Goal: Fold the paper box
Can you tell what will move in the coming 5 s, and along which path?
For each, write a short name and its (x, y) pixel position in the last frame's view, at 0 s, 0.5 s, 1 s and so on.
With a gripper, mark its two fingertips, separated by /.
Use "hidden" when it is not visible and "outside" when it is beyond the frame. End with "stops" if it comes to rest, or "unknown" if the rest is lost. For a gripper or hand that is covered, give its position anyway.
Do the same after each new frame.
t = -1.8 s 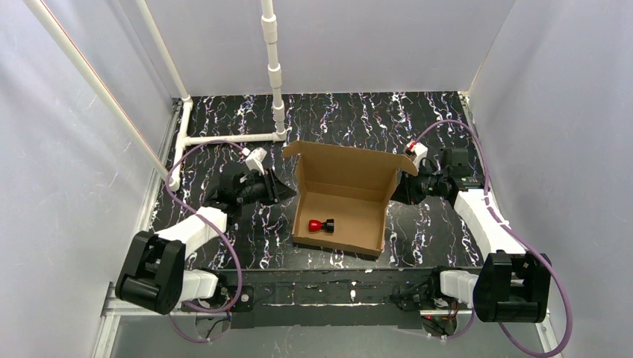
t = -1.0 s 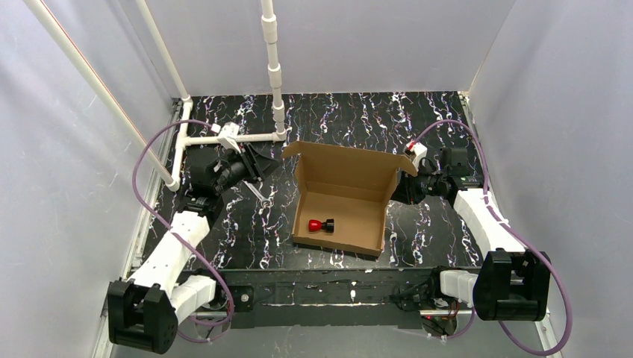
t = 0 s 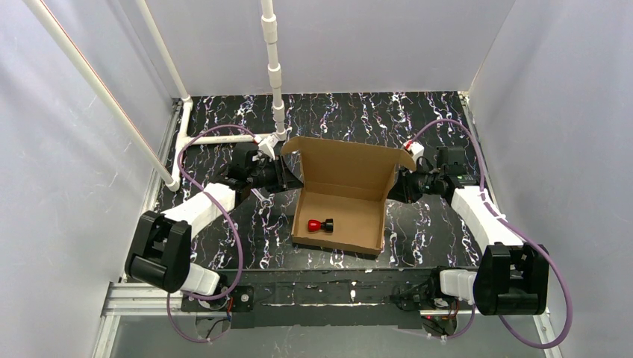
brown cardboard box: (343, 194) (342, 201) (341, 208) (339, 215) (339, 217) (338, 220) (339, 222) (339, 222) (342, 207) (346, 191) (346, 189)
robot's left gripper: (300, 186)/(303, 185) (298, 189)/(301, 188) (295, 189)/(299, 188) (294, 189)/(297, 189) (281, 197)/(288, 194) (286, 212)/(297, 209) (291, 224)/(301, 220) (293, 217)/(300, 212) (301, 203)/(306, 199) (294, 187)/(303, 181) (281, 203)/(297, 191)
robot's right gripper: (387, 195)/(388, 194) (389, 194)/(391, 192) (386, 195)/(389, 192) (386, 196)/(388, 195) (387, 201)/(391, 197) (376, 210)/(380, 203) (378, 209)/(383, 201) (384, 205)/(394, 196) (382, 190)/(386, 189) (388, 172)/(400, 166) (386, 199)/(396, 180)

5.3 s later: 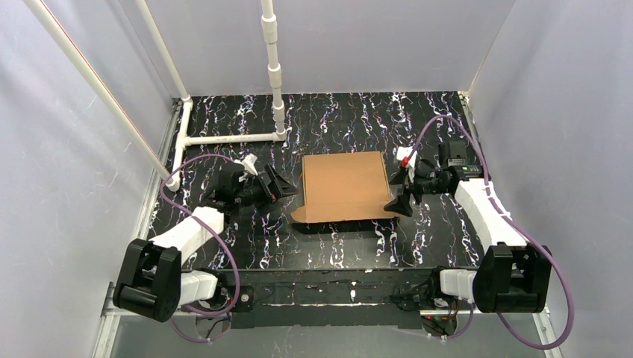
robot's right gripper: (384, 207)/(390, 183) (384, 216)/(385, 191) (400, 213)/(407, 190) (417, 214)/(430, 196) (429, 214)/(445, 199) (430, 214)/(446, 199) (429, 213)/(445, 197) (429, 212)/(445, 197) (428, 212)/(444, 196) (430, 214)/(446, 198) (434, 216)/(450, 202)

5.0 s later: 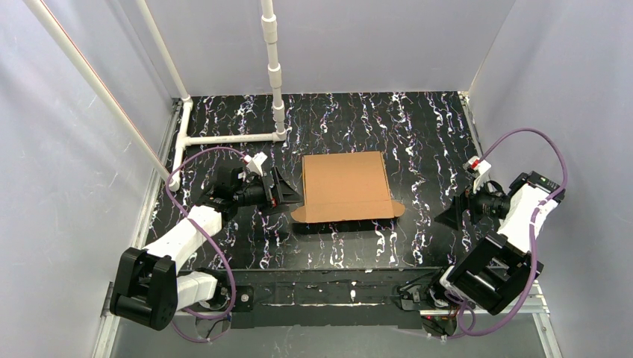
robot's left gripper: (289, 208)/(303, 199) (284, 205)/(300, 200) (280, 206)/(299, 198) (296, 198)/(312, 188) (300, 193)/(314, 184) (307, 189)/(316, 184) (307, 190)/(316, 184) (286, 197)/(301, 182) (290, 197)/(304, 181) (293, 201)/(307, 186) (295, 203)/(310, 191)
robot's right gripper: (435, 217)/(451, 205) (440, 210)/(457, 194) (413, 217)/(421, 195) (399, 185)/(404, 184) (386, 177)/(392, 178) (384, 176)/(387, 177) (387, 174)/(387, 174) (388, 174)/(388, 174) (389, 174)/(389, 174) (389, 177)/(391, 178) (391, 183)/(400, 181)

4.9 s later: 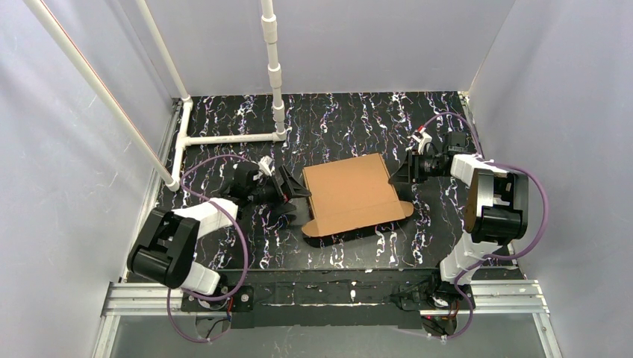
robot's left gripper: (296, 206)/(310, 193) (293, 206)/(308, 195) (290, 205)/(305, 195) (287, 209)/(303, 202) (287, 210)/(302, 203) (286, 208)/(300, 202) (285, 217)/(298, 212) (284, 223)/(297, 219) stops
robot's right gripper: (390, 180)/(395, 179) (392, 184)/(402, 180) (397, 184)/(406, 176) (403, 193)/(411, 183) (403, 195)/(411, 184) (408, 197)/(416, 185) (418, 203)/(428, 192) (423, 207)/(433, 196) stops

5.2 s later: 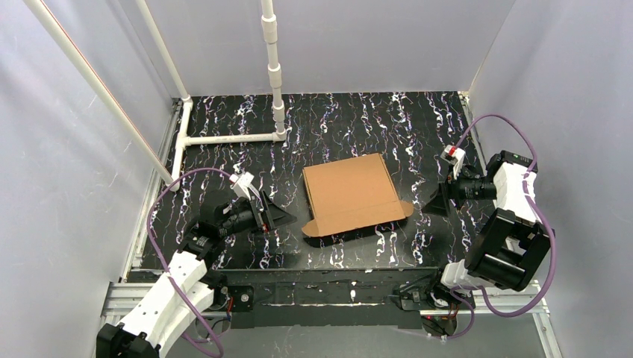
robot's left gripper: (283, 222)/(296, 218) (282, 223)/(296, 218) (282, 223)/(296, 218) (282, 223)/(295, 218) (281, 222)/(295, 217) (280, 222)/(294, 218) (282, 220)/(294, 212) (279, 219)/(291, 210) (280, 221)/(299, 217) (281, 226)/(303, 224) (306, 215)/(321, 210)
robot's right gripper: (422, 209)/(430, 197) (420, 210)/(429, 198) (421, 210)/(429, 197) (421, 210)/(429, 197) (421, 210)/(429, 197) (420, 211)/(428, 198) (418, 211)/(425, 197) (417, 214)/(422, 197) (408, 224)/(411, 204) (395, 222)/(398, 201) (396, 198)/(400, 192)

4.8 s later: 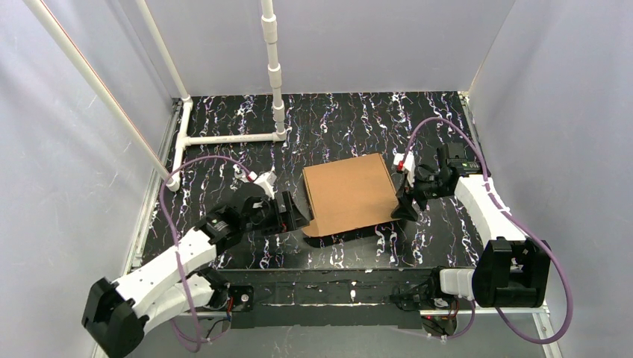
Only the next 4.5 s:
robot's left gripper: (288, 226)/(308, 222) (307, 215)/(322, 210) (299, 213)/(317, 210) (294, 219)/(315, 217) (301, 219)/(320, 221) (302, 215)/(320, 218) (298, 213)/(316, 215) (294, 221)/(313, 213) (305, 203)/(320, 196) (318, 189)/(327, 186)
robot's right gripper: (391, 215)/(396, 196) (397, 198)/(400, 194) (403, 198)/(409, 191) (421, 200)/(430, 191) (443, 204)/(456, 198) (444, 201)/(456, 195) (424, 197)/(437, 186) (399, 196)/(410, 190) (387, 181)/(394, 180) (387, 180)/(389, 180)

